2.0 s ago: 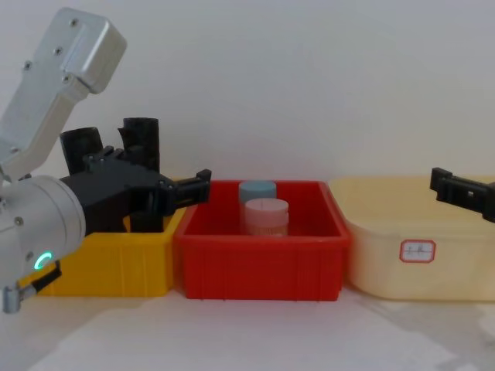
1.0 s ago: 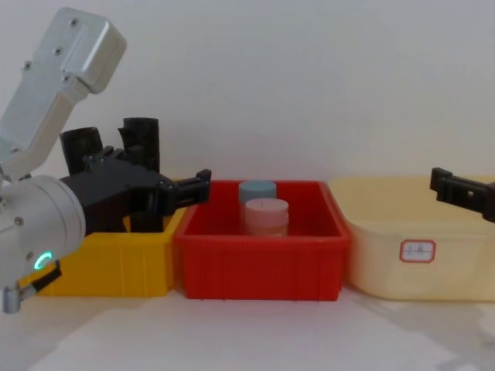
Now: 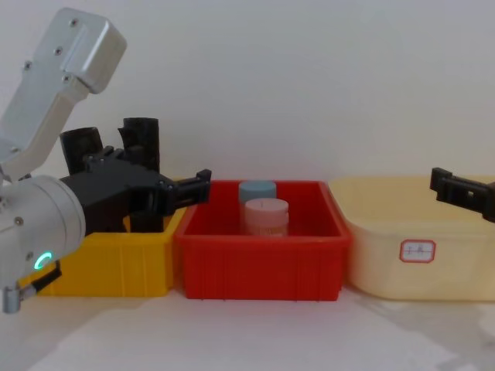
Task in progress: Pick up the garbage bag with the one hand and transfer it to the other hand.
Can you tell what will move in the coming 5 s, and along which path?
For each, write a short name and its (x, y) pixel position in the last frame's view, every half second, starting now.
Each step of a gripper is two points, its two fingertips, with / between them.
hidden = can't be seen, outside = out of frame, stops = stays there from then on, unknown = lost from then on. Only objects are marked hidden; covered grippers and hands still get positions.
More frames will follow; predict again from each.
black garbage bag roll: (96, 199) (96, 199) (96, 199) (96, 199) (96, 199) (96, 199) (96, 199) (96, 199) (95, 190) (121, 124) (185, 71)
robot's left gripper: (145, 150)/(209, 176) (143, 151)/(208, 177) (94, 153)/(161, 181) (19, 148)/(92, 174) (2, 141)/(76, 162) (18, 139)/(88, 153) (37, 140)/(103, 149) (61, 144)/(115, 150) (79, 133)/(109, 136) (109, 62)/(134, 65) outside/(196, 3)

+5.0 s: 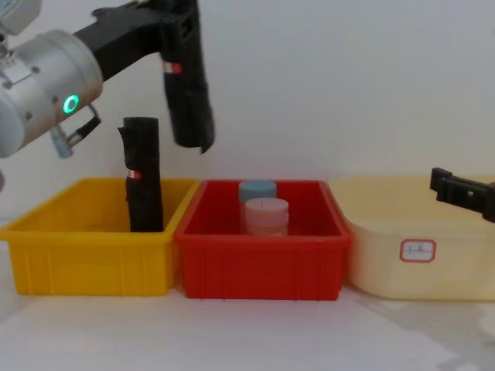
black garbage bag roll: (185, 71) (265, 51) (339, 62) (372, 79) (372, 86) (372, 87) (372, 87) (372, 87) (372, 87) (372, 87) (381, 84)
robot's left gripper: outside/(196, 3) outside outside outside (363, 10)/(388, 9) (363, 14)/(387, 13) (363, 15)/(387, 14) (363, 15)/(387, 14) (363, 15)/(387, 14) (363, 15)/(387, 14) (356, 15)/(397, 13)
robot's right gripper: (429, 175)/outside (429, 175)/outside (429, 175)/outside (429, 175)/outside (421, 172)/(491, 161) (387, 177)/(451, 159) (372, 177)/(435, 156) (355, 160)/(417, 140) (337, 140)/(398, 121) (337, 130)/(373, 119) (344, 127)/(378, 117)

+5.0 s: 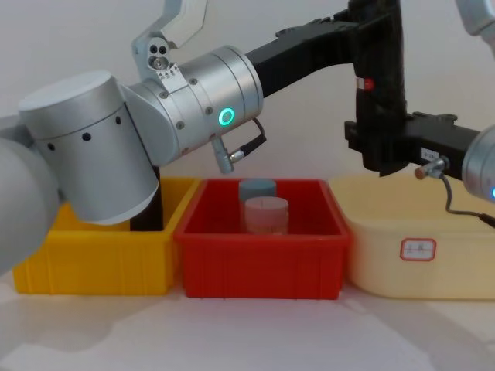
black garbage bag roll: (381, 84) (425, 87) (490, 110) hidden hidden hidden hidden hidden hidden hidden hidden
robot's left gripper: (356, 15)/(397, 13) (344, 16)/(410, 13) (344, 16)/(410, 13) (344, 16)/(410, 13) (344, 16)/(410, 13) (340, 15)/(406, 13) outside outside outside outside outside
robot's right gripper: (344, 127)/(378, 117) (386, 128)/(420, 121) (453, 144)/(488, 140) (486, 148)/outside (474, 98)/outside (436, 52)/outside (398, 79)/(462, 68) (341, 102)/(401, 90) (277, 134)/(334, 117) (245, 165)/(299, 143) (231, 179)/(283, 156)

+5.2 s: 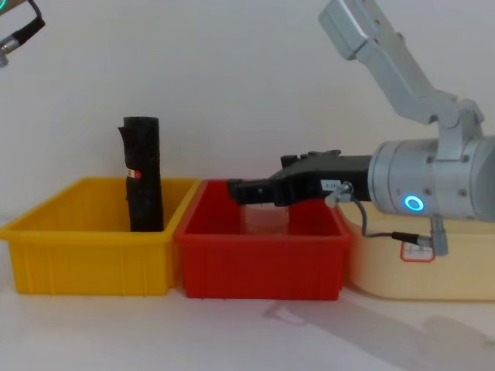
pink-lidded toothpick jar: (267, 234) (267, 234) (267, 234) (267, 234) (268, 224) (270, 197) (272, 171) (328, 167) (381, 172) (415, 207) (435, 234)
robot's right gripper: (226, 186)/(277, 161) (224, 192)/(273, 167) (226, 200)/(275, 176) (233, 208)/(281, 186) (232, 219)/(277, 196) (238, 213)/(269, 196) (249, 150)/(283, 139) (315, 95)/(351, 87) (358, 151)/(393, 140) (396, 169)/(435, 158) (414, 138)/(471, 128)

